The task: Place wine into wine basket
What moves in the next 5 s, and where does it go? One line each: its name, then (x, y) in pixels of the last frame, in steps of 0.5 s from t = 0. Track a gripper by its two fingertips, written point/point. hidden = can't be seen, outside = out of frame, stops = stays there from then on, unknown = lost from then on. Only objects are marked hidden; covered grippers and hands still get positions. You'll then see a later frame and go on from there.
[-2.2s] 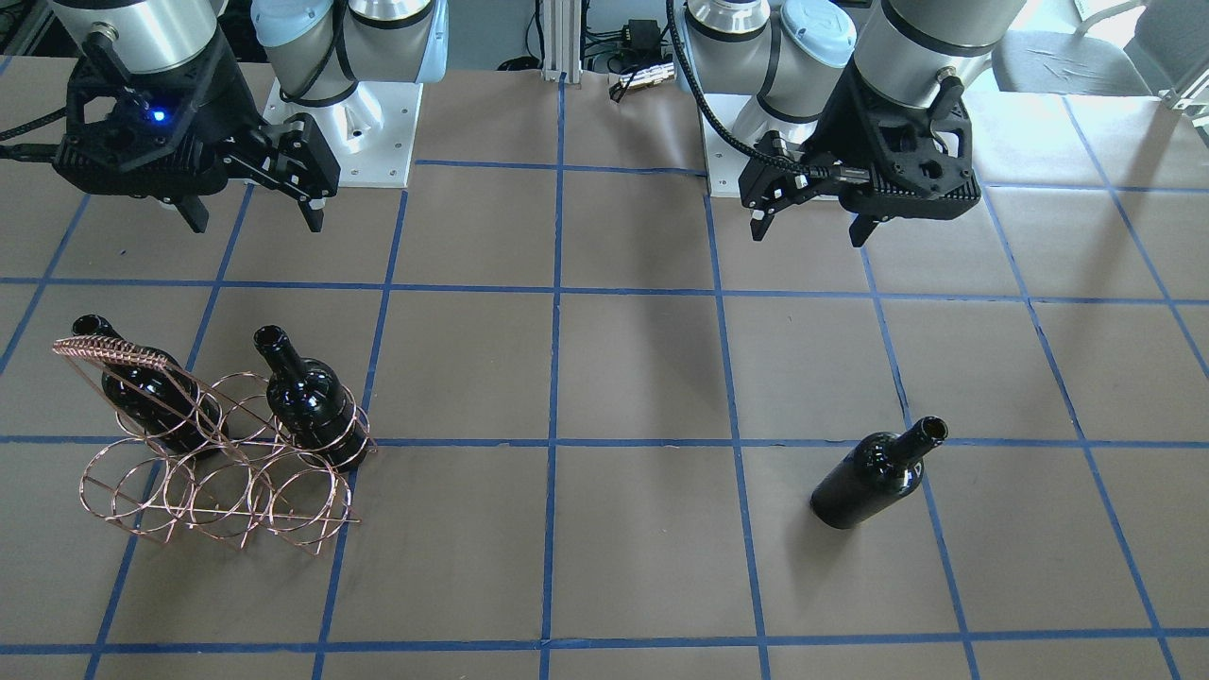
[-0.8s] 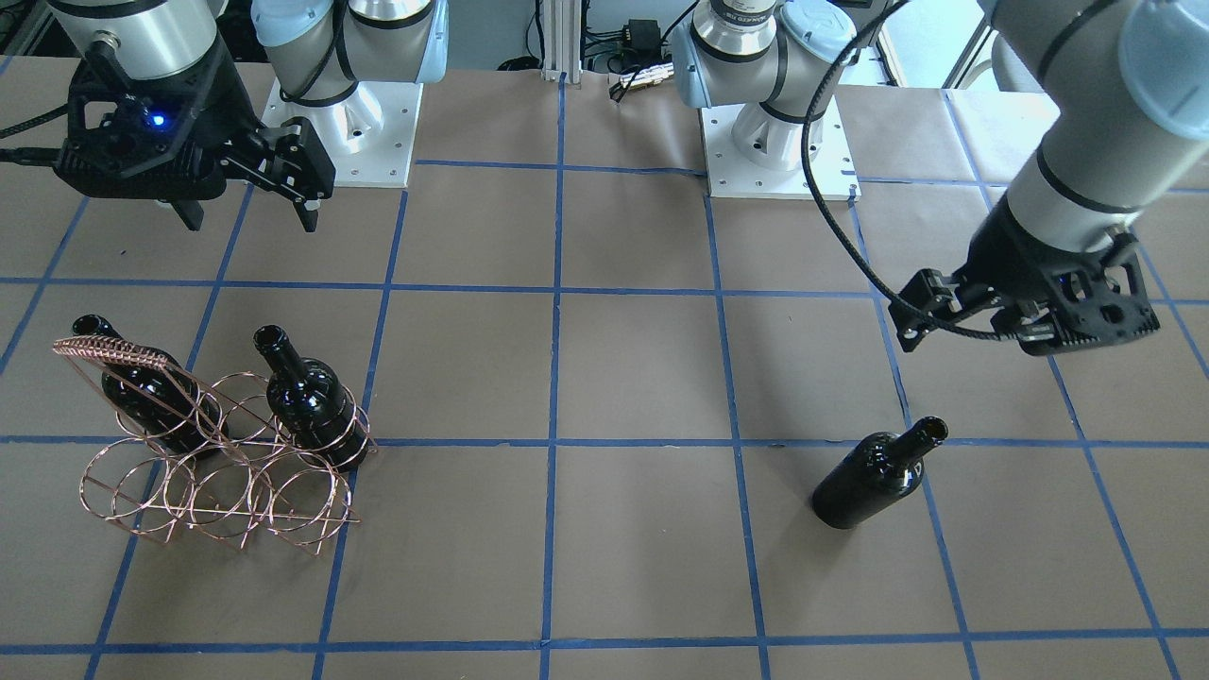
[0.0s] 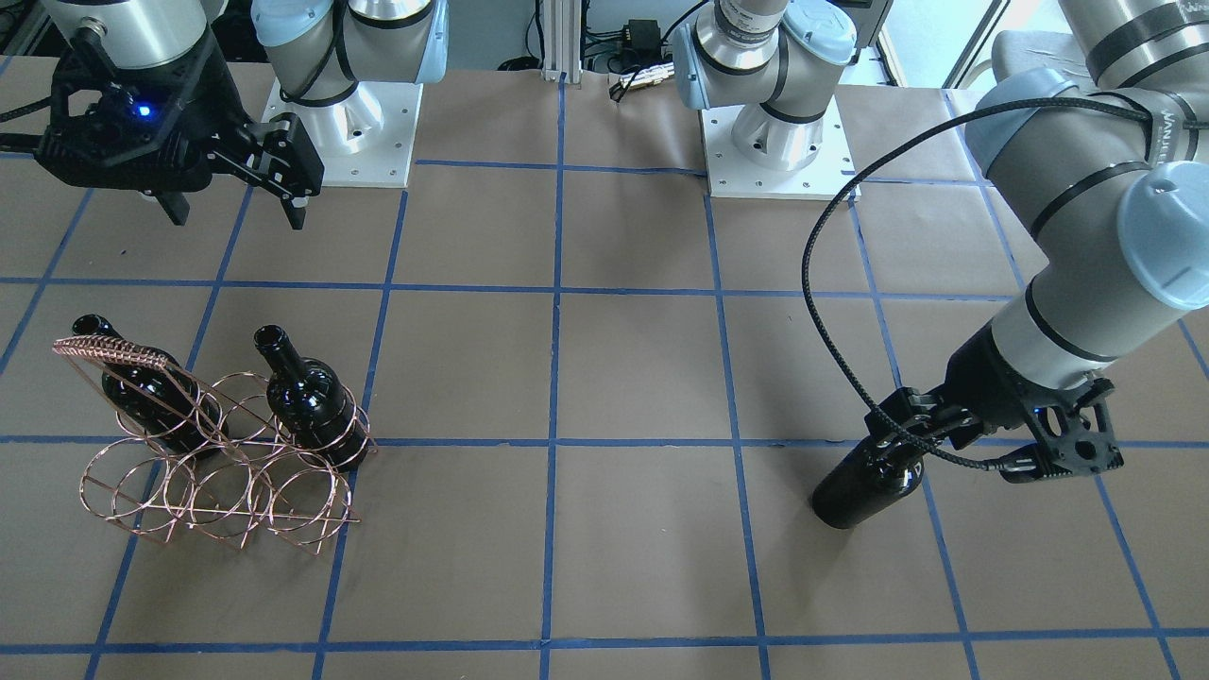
dark wine bottle: (875, 476) (872, 461) (870, 446) (814, 396) (725, 330) (666, 289) (652, 284) (646, 287) stops
robot's left gripper: (952, 433)/(877, 443) (925, 433)/(897, 436) (937, 409)/(907, 413) (858, 354)/(831, 364) (763, 267)/(741, 279) (687, 220)/(665, 232) (687, 225)/(665, 237) (702, 217)/(651, 244) (729, 213)/(666, 247) (822, 180)/(746, 211) (851, 191)/(762, 198)
robot's right gripper: (314, 231)/(212, 231) (327, 233)/(227, 235) (328, 235)/(228, 237) (328, 236)/(228, 238) (329, 237)/(229, 238) (329, 237)/(229, 239) (329, 238)/(229, 240) (329, 239)/(229, 240) (339, 239)/(240, 243) (329, 256)/(230, 258) (391, 245)/(294, 241)

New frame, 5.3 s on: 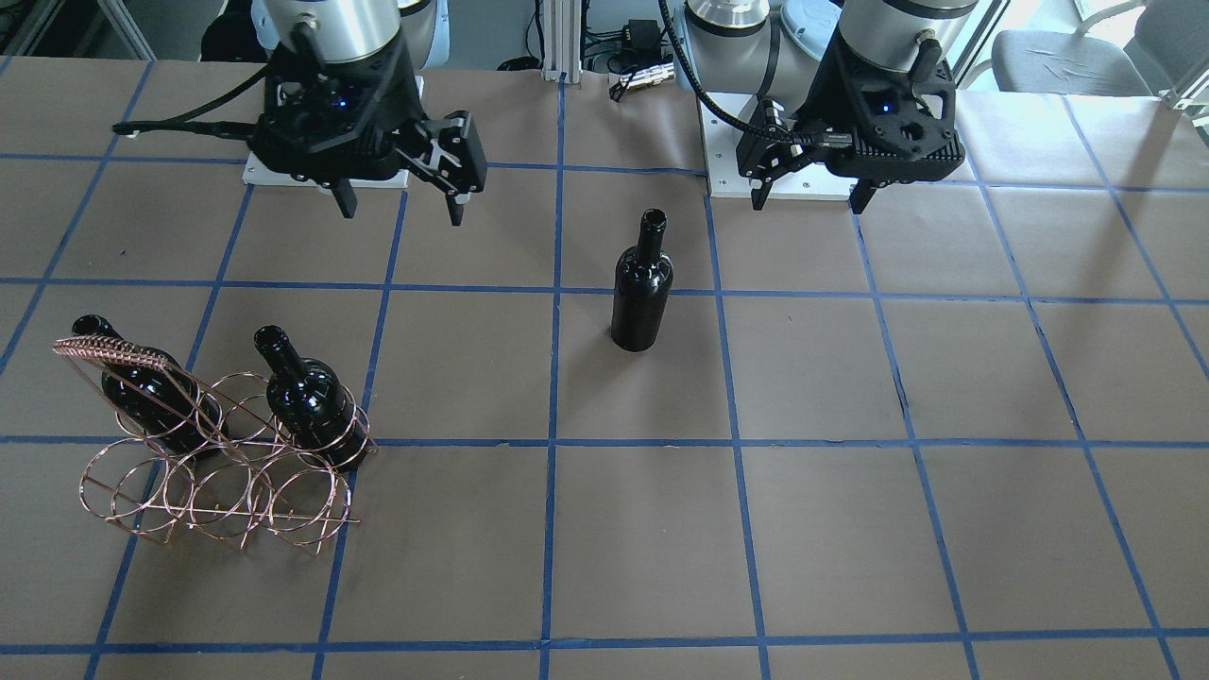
dark wine bottle: (640, 289) (640, 289) (640, 289) (640, 289) (640, 289) (640, 289) (640, 289) (640, 289) (640, 289) (614, 283) (574, 274)
robot's left gripper: (852, 201)/(761, 201) (860, 224)/(766, 222) (865, 221)/(771, 221) (869, 220)/(774, 219) (861, 217)/(767, 215) (861, 216)/(766, 213) (878, 215)/(781, 214) (890, 215)/(793, 216) stops
robot's right gripper: (470, 220)/(375, 215) (593, 203)/(503, 199) (654, 212)/(568, 208) (690, 216)/(608, 211) (695, 217)/(616, 211) (689, 227)/(614, 219) (691, 229)/(615, 221) (683, 232)/(623, 227) (671, 240)/(639, 237) (671, 239)/(644, 237) (661, 235)/(634, 234)

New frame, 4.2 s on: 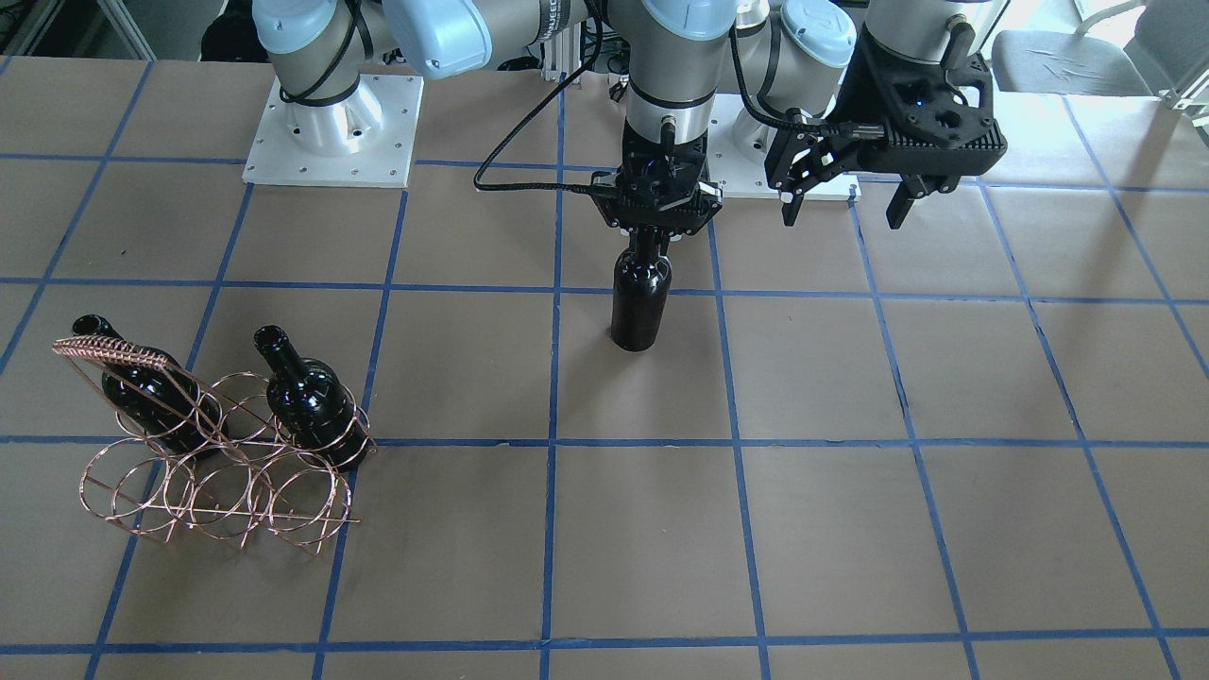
dark wine bottle: (640, 289) (601, 280) (561, 271) (502, 266) (378, 272) (253, 278) (203, 309) (181, 346) (179, 358) (187, 370) (196, 381)
robot's right gripper: (671, 241)/(641, 238) (672, 238)/(646, 236) (643, 230)/(615, 229) (506, 205)/(475, 204) (348, 195)/(313, 195) (218, 211)/(182, 211) (166, 274)/(130, 274) (148, 300)/(112, 298) (149, 321)/(114, 319) (158, 333)/(124, 332) (168, 345)/(134, 344)

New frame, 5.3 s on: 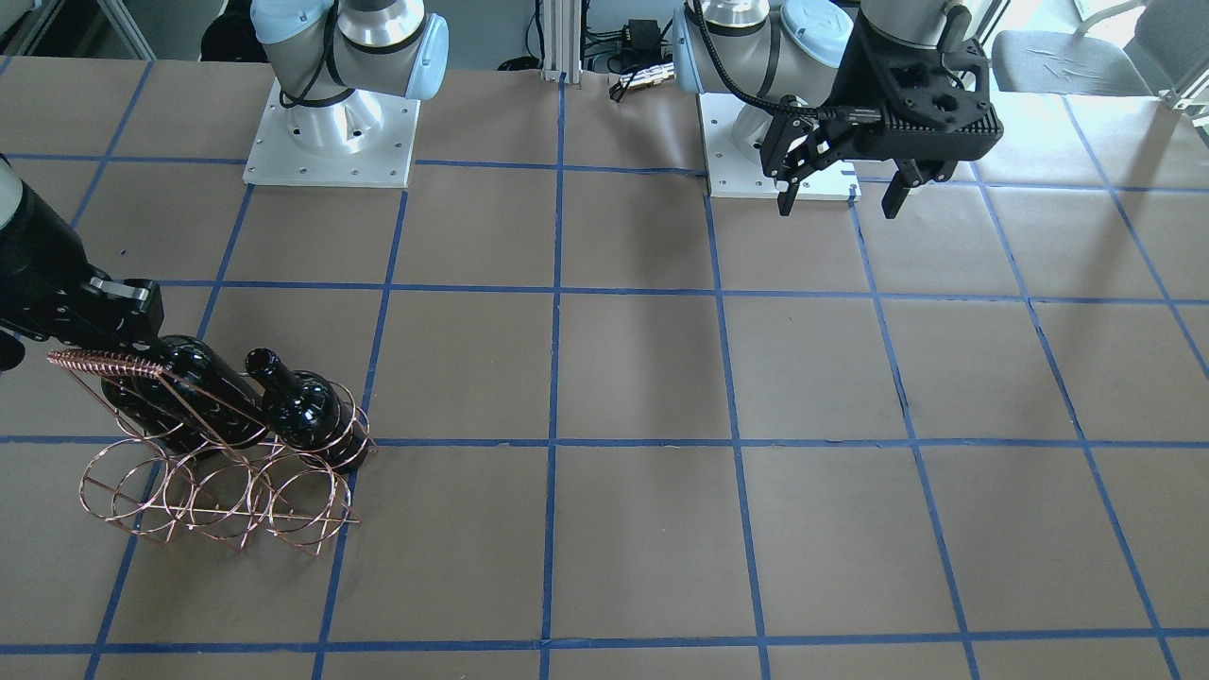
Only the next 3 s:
dark wine bottle: (200, 387) (216, 394) (219, 396) stops
robot's left gripper: (884, 209)/(787, 209) (885, 209)/(787, 209) (884, 209)/(787, 210) (879, 213)/(783, 215) (877, 219)/(782, 221) (859, 222)/(765, 221) (861, 220)/(767, 219)
robot's right gripper: (173, 360)/(140, 359) (197, 365)/(166, 364) (208, 362)/(177, 361) (202, 361)/(144, 358) (239, 291)/(137, 286) (374, 238)/(272, 240) (310, 248)/(205, 248)

